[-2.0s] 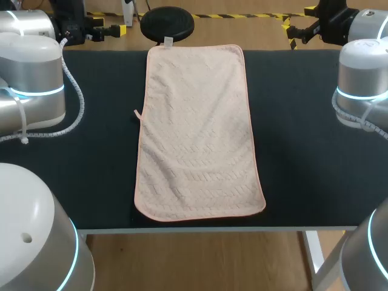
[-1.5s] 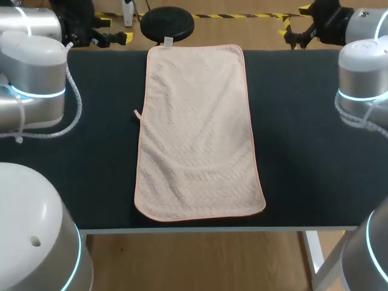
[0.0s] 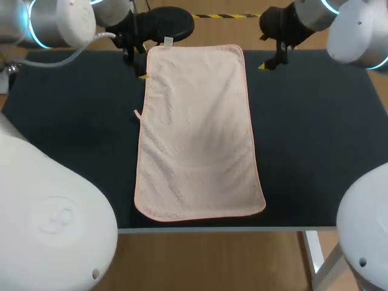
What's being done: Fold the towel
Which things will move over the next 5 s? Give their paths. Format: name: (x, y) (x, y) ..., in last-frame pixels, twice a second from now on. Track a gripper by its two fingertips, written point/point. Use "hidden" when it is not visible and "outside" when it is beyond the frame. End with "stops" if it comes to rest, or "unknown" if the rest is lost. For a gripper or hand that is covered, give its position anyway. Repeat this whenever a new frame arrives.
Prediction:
robot's left gripper: (146, 55)/(148, 77) (149, 57)/(150, 78) (158, 70)/(157, 90) (158, 84)/(158, 103) (157, 97)/(156, 114) (159, 100)/(158, 117) (159, 101)/(158, 118) (158, 104)/(157, 121) (158, 106)/(157, 120) (157, 113)/(157, 114) (159, 107)/(159, 108)
robot's right gripper: (260, 69)/(260, 44) (259, 73)/(258, 48) (250, 87)/(248, 63) (243, 106)/(241, 84) (242, 116)/(240, 95) (240, 118)/(238, 98) (239, 119)/(237, 99) (236, 123)/(236, 104) (238, 125)/(237, 107) (237, 121)/(237, 112) (238, 109)/(238, 109)

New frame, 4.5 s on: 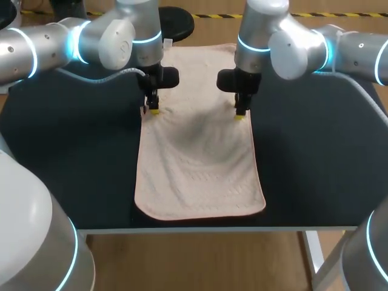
pink towel: (198, 136) (198, 134) (197, 125) (195, 92) (196, 45) (201, 24) (203, 45) (205, 67) (206, 87) (207, 103) (206, 98)
robot's left gripper: (157, 113)/(157, 114) (159, 107)/(159, 108) (153, 79)/(153, 79) (147, 29)/(147, 29) outside outside (162, 13)/(162, 13) (156, 42)/(156, 43) (153, 69)/(153, 69) (165, 77)/(165, 78) (165, 71)/(165, 71)
robot's right gripper: (237, 121)/(237, 112) (238, 109)/(238, 109) (241, 79)/(241, 79) (242, 29)/(242, 29) outside outside (251, 8)/(251, 7) (256, 39)/(256, 38) (260, 69)/(260, 69) (257, 84)/(257, 84) (252, 77)/(252, 76)

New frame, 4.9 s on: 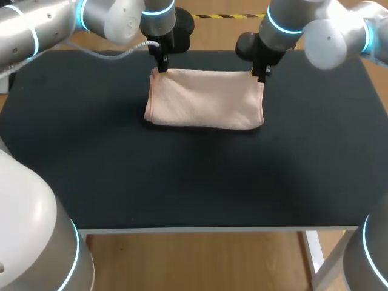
robot's left gripper: (165, 72)/(165, 73) (167, 71)/(167, 71) (163, 66)/(165, 74) (156, 57)/(154, 73) (145, 66)/(142, 83) (137, 73)/(136, 91) stops
robot's right gripper: (252, 78)/(252, 77) (250, 76)/(250, 75) (249, 77)/(253, 62) (251, 89)/(255, 65) (248, 87)/(253, 64) (256, 85)/(260, 62) (256, 85)/(260, 62) (248, 80)/(260, 64) (250, 86)/(267, 80) (252, 89)/(270, 96) (251, 89)/(266, 103)

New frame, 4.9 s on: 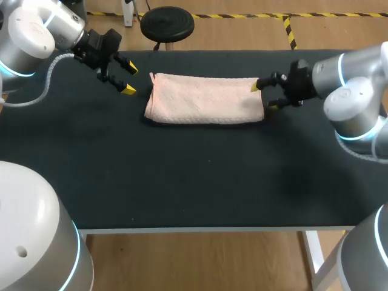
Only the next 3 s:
pink towel: (205, 100) (205, 100) (205, 100) (205, 100) (202, 99) (193, 95) (179, 93)
robot's right gripper: (251, 91)/(266, 105) (247, 90)/(262, 103) (242, 90)/(257, 103) (239, 89)/(253, 101) (237, 90)/(240, 92) (210, 68)/(211, 69) (165, 68)/(167, 69)

